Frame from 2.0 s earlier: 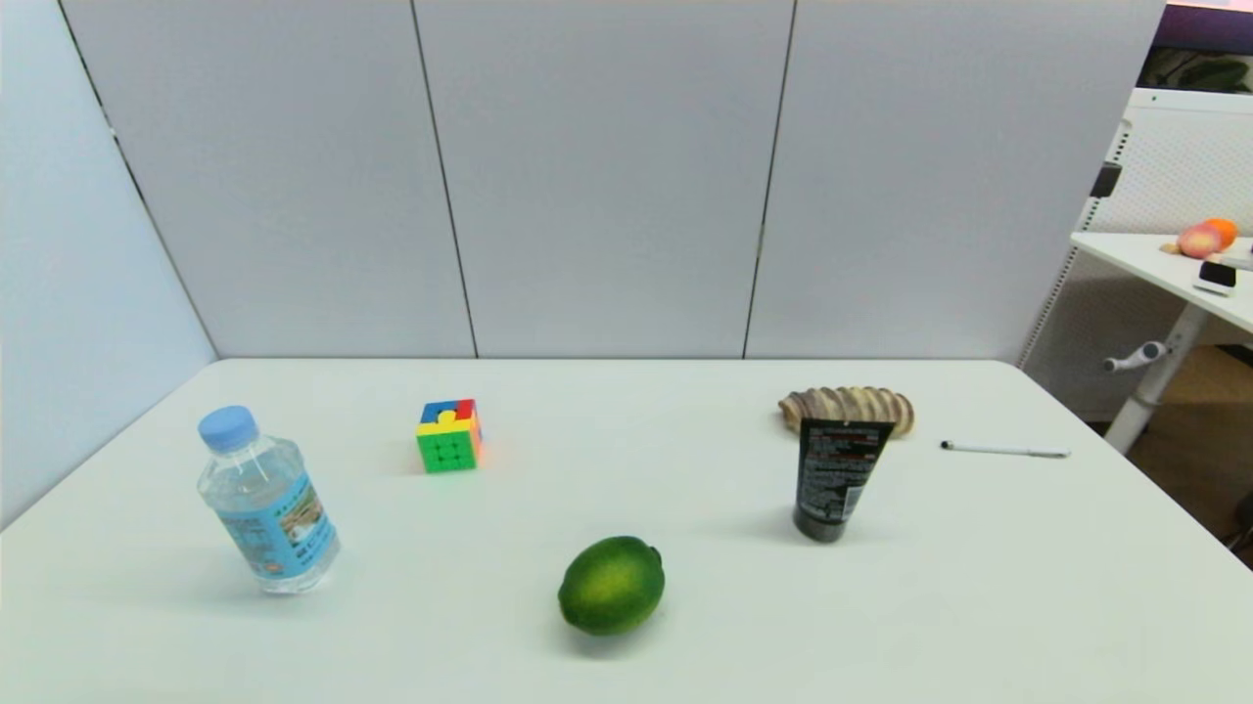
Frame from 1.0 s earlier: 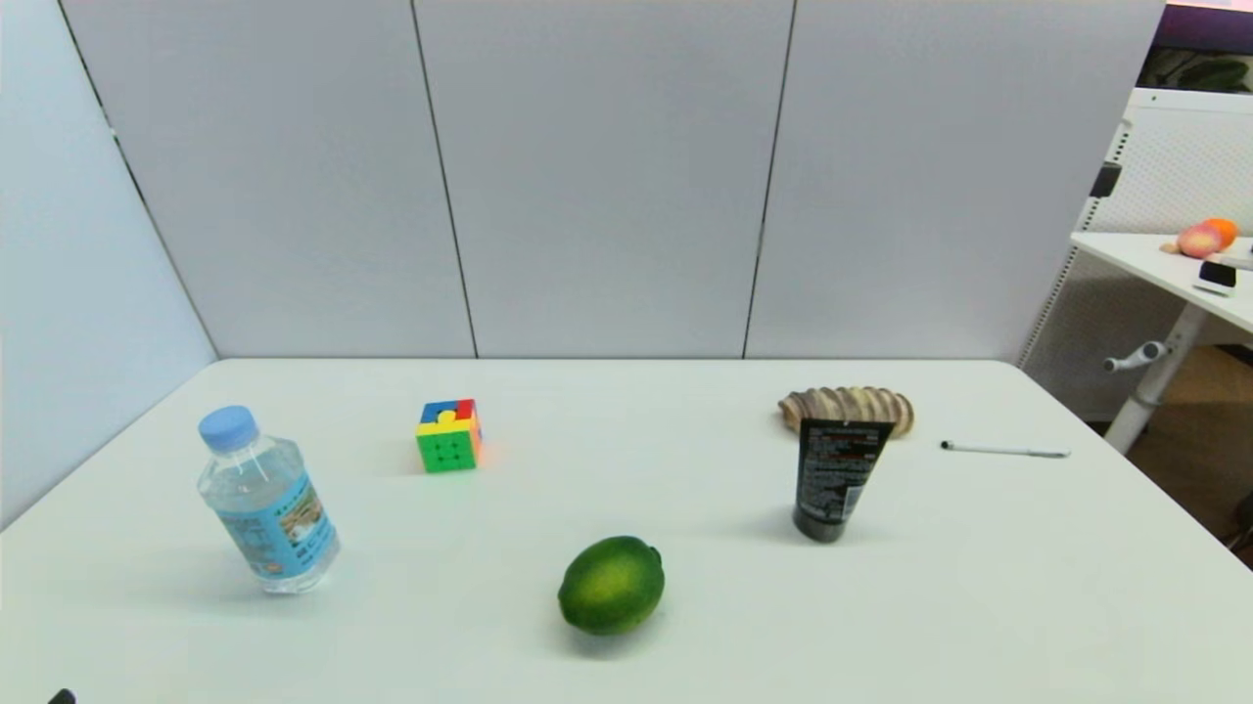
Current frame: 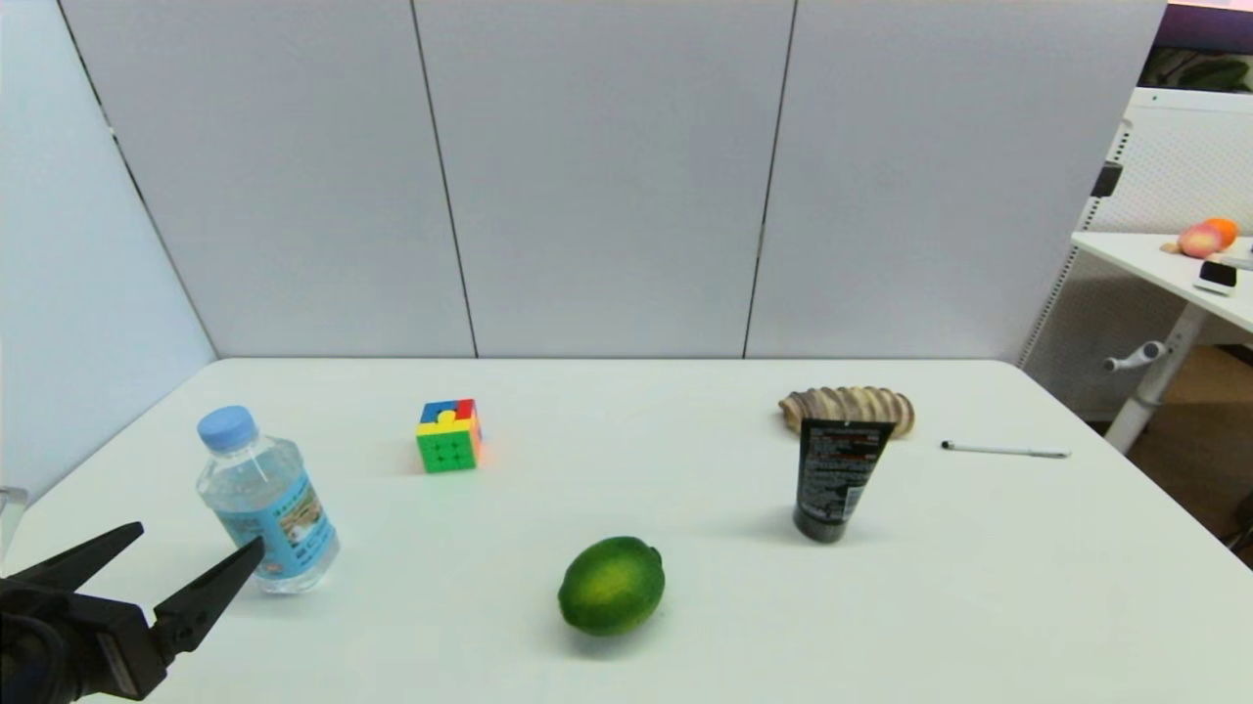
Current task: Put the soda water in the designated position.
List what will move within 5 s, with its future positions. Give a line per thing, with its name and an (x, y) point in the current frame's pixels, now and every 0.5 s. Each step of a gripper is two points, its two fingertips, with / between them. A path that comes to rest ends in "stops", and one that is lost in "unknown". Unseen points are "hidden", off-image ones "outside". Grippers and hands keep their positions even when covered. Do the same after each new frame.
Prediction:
clear water bottle with blue cap: (268, 505) (268, 505) (268, 505) (268, 505) (268, 505) (271, 487) (279, 435) (287, 383) (340, 343) (409, 311) (441, 317)
robot's left gripper: (153, 527)/(270, 543) (193, 517)/(301, 529) (221, 499)/(324, 505) (245, 470)/(343, 474) (252, 457)/(349, 459) (264, 458)/(335, 460) (274, 452)/(323, 453) (278, 379)/(326, 381) (340, 296)/(384, 300) (409, 284)/(447, 288) (442, 291)/(477, 295)

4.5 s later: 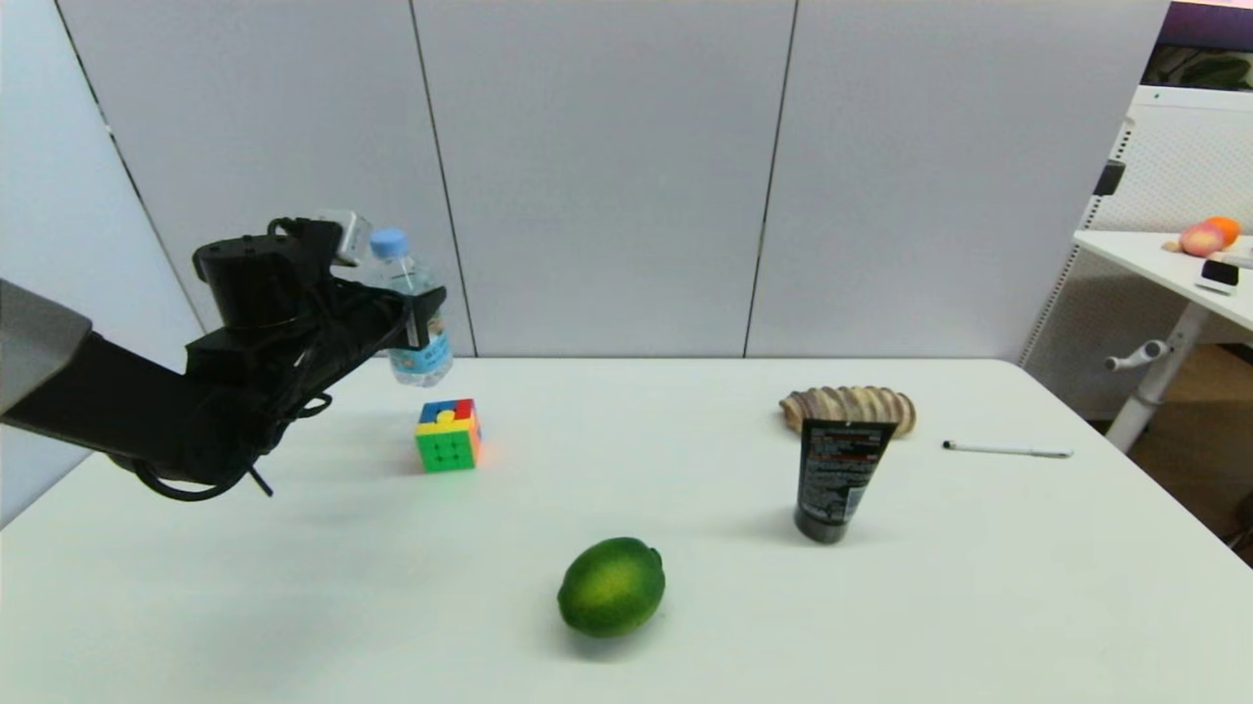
clear water bottle with blue cap: (409, 311) (442, 318) (462, 330) (462, 336) (462, 338) stops
robot's left gripper: (411, 283)/(449, 288) (443, 292)/(478, 297) (461, 306)/(494, 310) (462, 311)/(495, 315) (462, 313)/(496, 317) (463, 316)/(496, 320) (463, 318)/(496, 322) (460, 317)/(499, 322) (447, 309)/(504, 316) (378, 287)/(456, 296) (121, 361)/(238, 380)

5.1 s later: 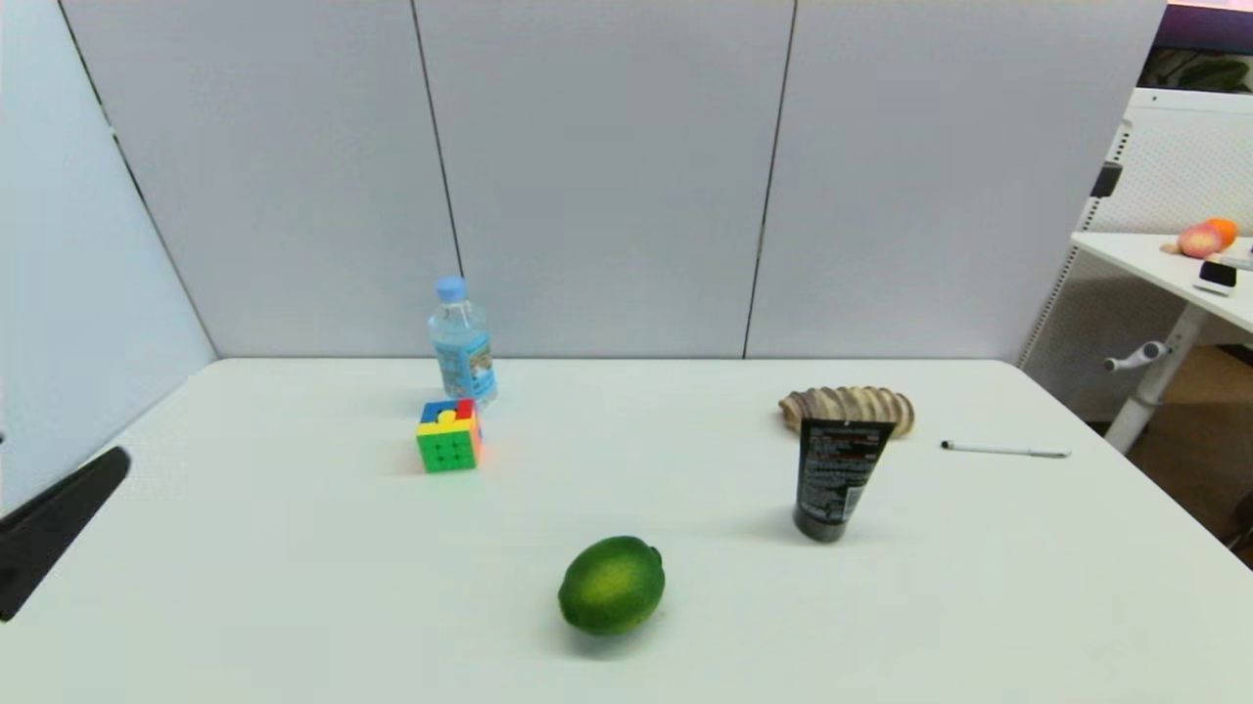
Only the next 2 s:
robot's left gripper: (34, 418)/(160, 439) outside outside outside outside

